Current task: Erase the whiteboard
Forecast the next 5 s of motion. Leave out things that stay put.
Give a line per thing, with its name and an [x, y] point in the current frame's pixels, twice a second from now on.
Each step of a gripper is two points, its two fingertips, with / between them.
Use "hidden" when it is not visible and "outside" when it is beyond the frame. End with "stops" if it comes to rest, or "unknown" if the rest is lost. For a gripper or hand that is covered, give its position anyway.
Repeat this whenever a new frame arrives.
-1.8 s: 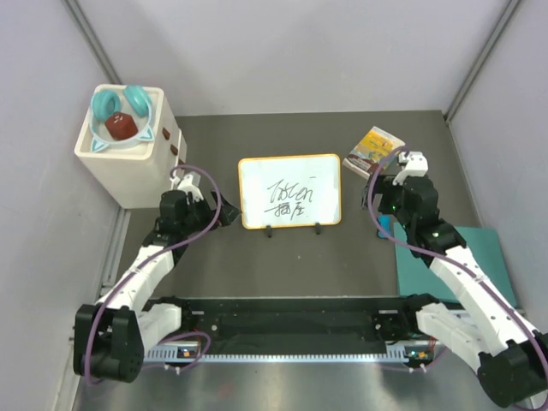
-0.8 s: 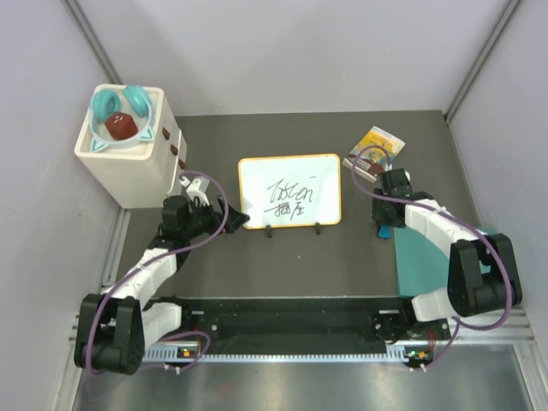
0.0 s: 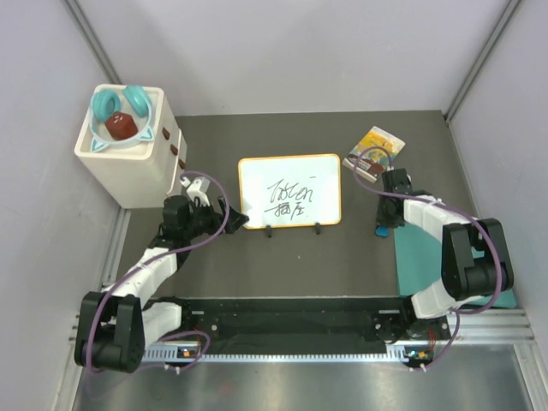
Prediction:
blue bone-shaped eraser: [383, 225] [370, 218] [343, 210] [322, 204] [310, 204] [303, 207] [298, 208] hidden hidden hidden hidden
robot's left gripper: [229, 219]/[247, 218] [228, 214]/[246, 213] [237, 214]/[252, 214] [245, 219]/[255, 216] [251, 222]/[255, 220] [254, 222]/[255, 222] [254, 222]/[255, 222] [254, 223]/[256, 222] stops
robot's right gripper: [382, 224]/[382, 225] [368, 215]/[370, 215] [330, 205]/[332, 205] [323, 196]/[324, 196] [307, 204]/[309, 204] [300, 204]/[301, 204] [299, 205]/[301, 205] [273, 212]/[274, 212] [293, 210]/[294, 210] [313, 206]/[314, 206] [283, 205]/[285, 205]

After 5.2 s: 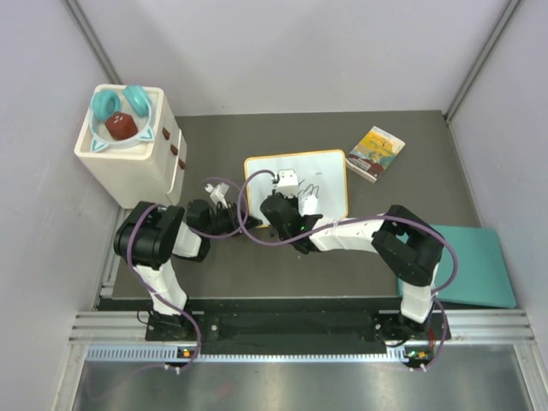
robot's right gripper: [281, 202]/[282, 201] [307, 189]/[309, 189] [279, 206]/[280, 205] [267, 203]/[268, 203] [283, 191]/[284, 191] [314, 188]/[315, 188] [322, 188]/[323, 188] [316, 192]/[317, 193] [299, 216]/[300, 217] [320, 208]/[321, 208] [321, 197]/[322, 198]

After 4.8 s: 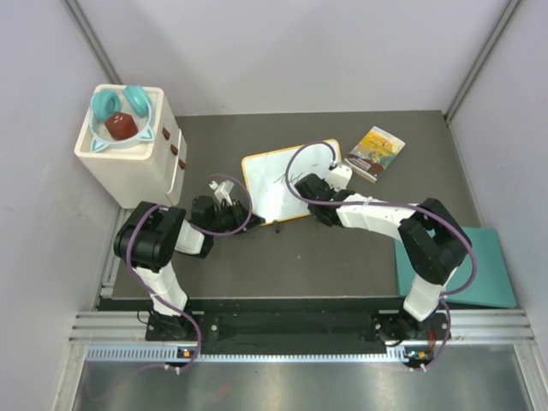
robot's right gripper: [321, 202]/[323, 202] [313, 188]/[314, 189] [274, 185]/[275, 184] [290, 172]/[291, 172] [334, 164]/[335, 165] [317, 185]/[318, 185] [300, 177]/[301, 177] [275, 168]/[276, 167] [302, 175]/[303, 175] [327, 175]/[328, 175] [343, 202]/[344, 202]

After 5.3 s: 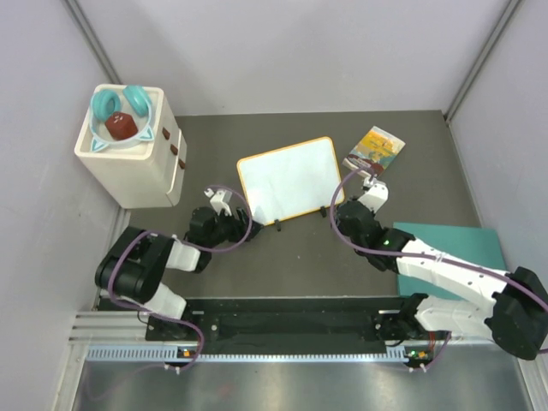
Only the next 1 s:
robot's left gripper: [249, 226]/[263, 226] [231, 228]/[252, 224] [230, 230]/[251, 223]
robot's right gripper: [340, 214]/[342, 214] [328, 231]/[354, 241] [343, 207]/[372, 212]

